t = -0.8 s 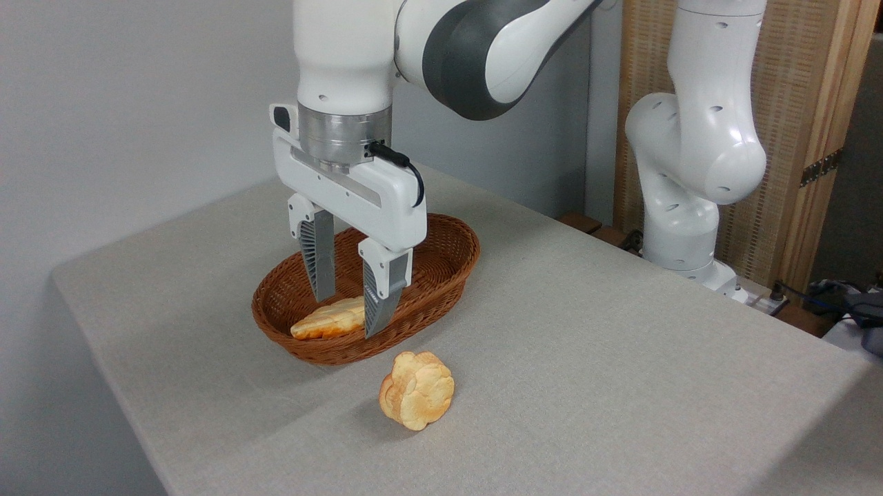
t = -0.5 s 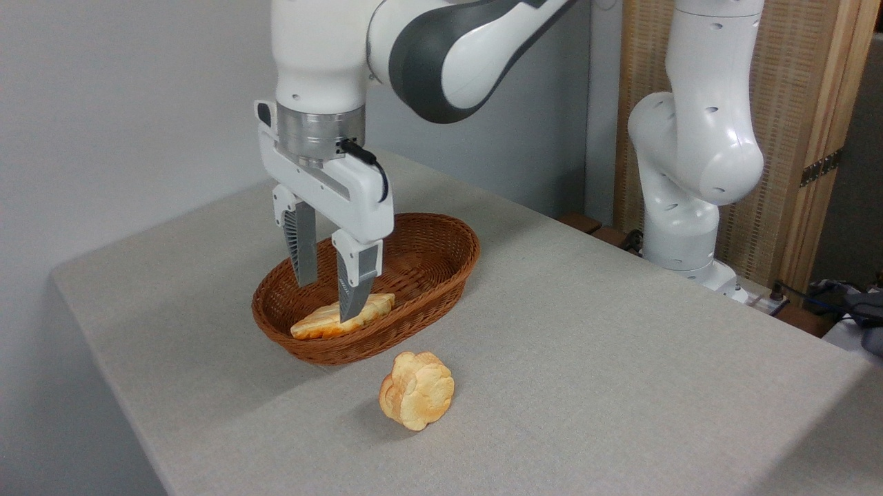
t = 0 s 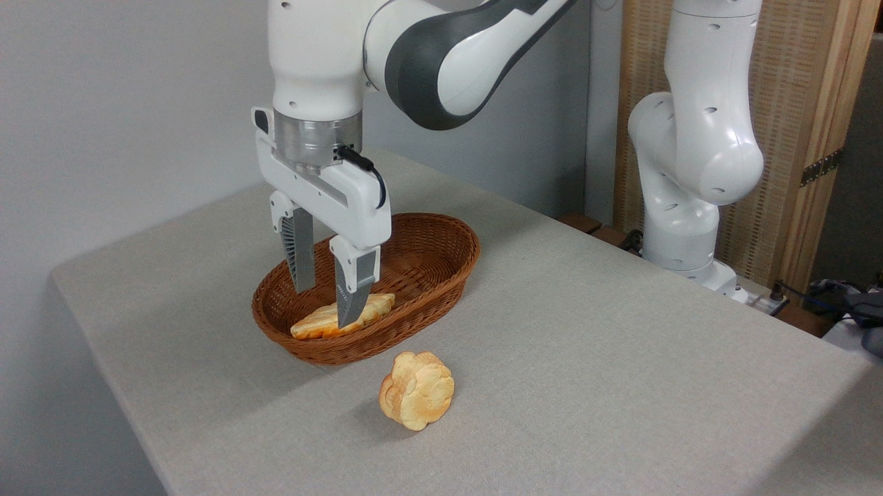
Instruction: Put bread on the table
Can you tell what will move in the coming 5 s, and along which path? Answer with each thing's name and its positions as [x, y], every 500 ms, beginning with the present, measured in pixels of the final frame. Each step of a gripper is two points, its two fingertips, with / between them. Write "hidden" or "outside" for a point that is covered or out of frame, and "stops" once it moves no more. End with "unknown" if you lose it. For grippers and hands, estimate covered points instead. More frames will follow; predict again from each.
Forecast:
robot gripper: [302, 291]/[344, 328] [292, 310]/[328, 346] [288, 311]/[314, 338] [284, 311]/[300, 328] [289, 309]/[295, 314] [311, 303]/[324, 314] [316, 286]/[344, 307] [318, 288]/[356, 312] [325, 300]/[361, 323] [328, 305]/[362, 328] [333, 308]/[356, 326]

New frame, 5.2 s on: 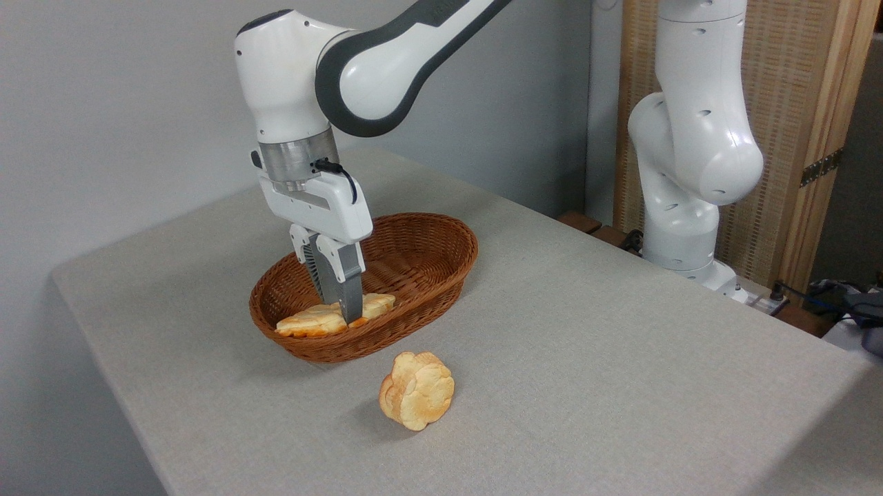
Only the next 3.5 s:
long braided bread: [334, 317] [312, 287] [291, 256] [351, 325] [380, 386] [402, 445] [389, 457] [388, 457]
robot gripper: [335, 310]/[352, 324] [312, 276]/[332, 290] [290, 242]/[312, 256] [345, 303]/[378, 324] [373, 364]/[408, 390] [393, 426]/[428, 455] [360, 391]/[413, 437] [297, 276]/[346, 314]

